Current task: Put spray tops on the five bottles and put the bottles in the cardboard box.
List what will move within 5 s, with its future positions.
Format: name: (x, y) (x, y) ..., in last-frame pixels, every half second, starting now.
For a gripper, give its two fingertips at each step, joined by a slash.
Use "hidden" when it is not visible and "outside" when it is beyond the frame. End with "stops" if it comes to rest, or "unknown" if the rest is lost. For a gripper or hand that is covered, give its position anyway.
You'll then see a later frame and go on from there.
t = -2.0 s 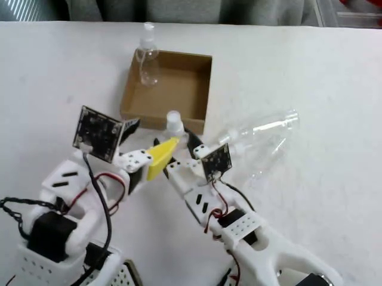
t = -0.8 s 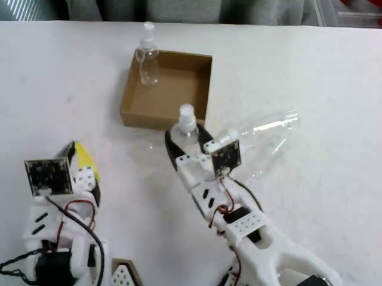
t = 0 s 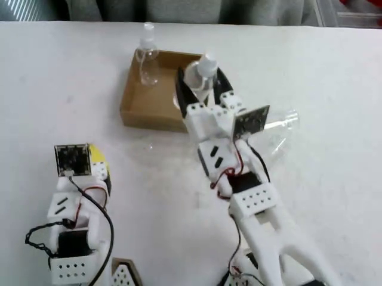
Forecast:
clear bottle with spray top: (196, 82) (182, 63) (172, 58) (170, 66) (172, 68) (179, 65) (186, 63) (190, 61) (192, 61) (194, 60) (197, 57)
right gripper: (180, 67)/(217, 67) (167, 56)/(197, 51) (158, 53)/(182, 44) (156, 58)/(177, 49) (158, 59)/(179, 50) (166, 56)/(188, 47) (172, 54)/(194, 46) (177, 54)/(198, 45) (180, 55)/(200, 47) (183, 55)/(203, 48) (186, 53)/(207, 48)

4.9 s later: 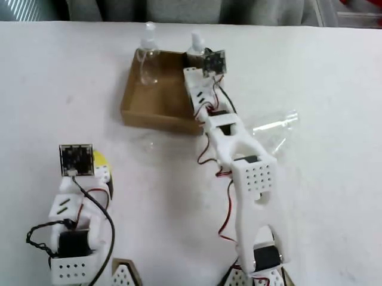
clear bottle with spray top: (196, 58) (200, 54) (200, 54) (199, 62) (199, 63) (200, 65) stops
right gripper: (185, 53)/(207, 48) (187, 52)/(211, 48) (187, 52)/(210, 48) (187, 58)/(209, 54) (187, 57)/(209, 53) (188, 55)/(212, 52) (188, 53)/(215, 50) (185, 51)/(218, 49) (184, 49)/(221, 46) (185, 44)/(226, 42) (184, 48)/(230, 44)

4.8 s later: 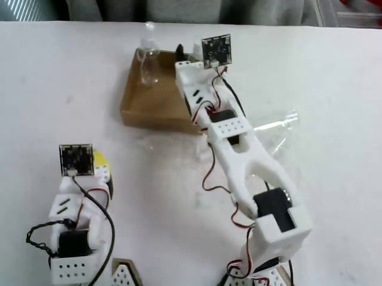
right gripper: (180, 44)/(224, 41) (190, 53)/(238, 48) (204, 81)/(228, 78) (213, 129)/(219, 128) (203, 148)/(210, 147) (189, 141)/(196, 139) (185, 137)/(192, 134) (185, 138)/(192, 135) (186, 141)/(193, 138) (186, 146)/(193, 143) (185, 154)/(191, 150)

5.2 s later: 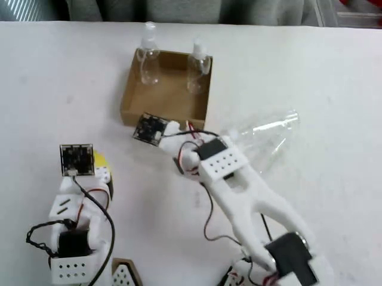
clear bottle without top: (164, 149) (164, 149) (163, 152) (163, 155) (162, 158) (162, 161) (162, 164) (161, 167) stops
cardboard box: (167, 91) (167, 91) (167, 91) (167, 91) (170, 90) (175, 89) stops
left gripper: (91, 151)/(95, 152) (91, 151)/(95, 152) (91, 151)/(95, 152) (91, 151)/(95, 152) (91, 151)/(95, 152) (91, 151)/(95, 152) (91, 151)/(95, 152) (91, 151)/(95, 152) (86, 147)/(91, 148) (82, 143)/(86, 144) (94, 130)/(99, 131)
right gripper: (184, 157)/(190, 153) (181, 156)/(190, 150) (180, 161)/(192, 154) (178, 165)/(193, 158) (175, 169)/(196, 162) (171, 172)/(199, 166) (163, 178)/(187, 169) (155, 185)/(176, 171) (186, 170)/(207, 160) (216, 155)/(237, 150) (247, 158)/(268, 158)

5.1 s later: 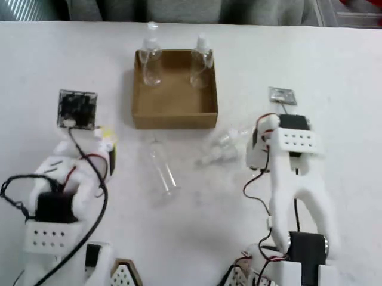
clear bottle without top: (163, 168) (163, 168) (161, 169) (158, 171) (155, 172) (155, 172) (155, 172) (154, 173) stops
left gripper: (97, 126)/(103, 127) (137, 130)/(143, 131) (148, 139)/(161, 141) (140, 149)/(165, 150) (132, 155)/(169, 152) (132, 159)/(167, 152) (131, 163)/(165, 153) (131, 165)/(163, 155) (130, 166)/(161, 157) (128, 166)/(163, 156) (133, 169)/(164, 161)
right gripper: (254, 160)/(274, 160) (267, 172)/(286, 175) (271, 177)/(289, 180) stops

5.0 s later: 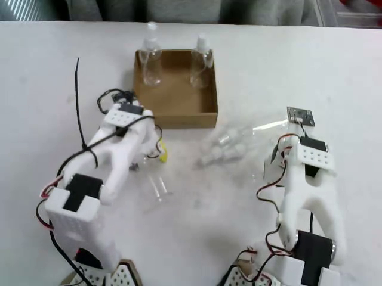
clear bottle without top: (153, 176) (148, 175) (145, 175) (146, 176) (147, 177) (147, 177) (147, 177) (147, 177) (146, 175) stops
left gripper: (133, 169)/(164, 161) (133, 165)/(163, 164) (132, 163)/(162, 167) (132, 165)/(165, 167) (131, 170)/(175, 166) (129, 169)/(175, 166) (127, 168)/(174, 162) (128, 172)/(169, 163) (129, 169)/(163, 164) (130, 166)/(166, 161) (131, 166)/(166, 161)

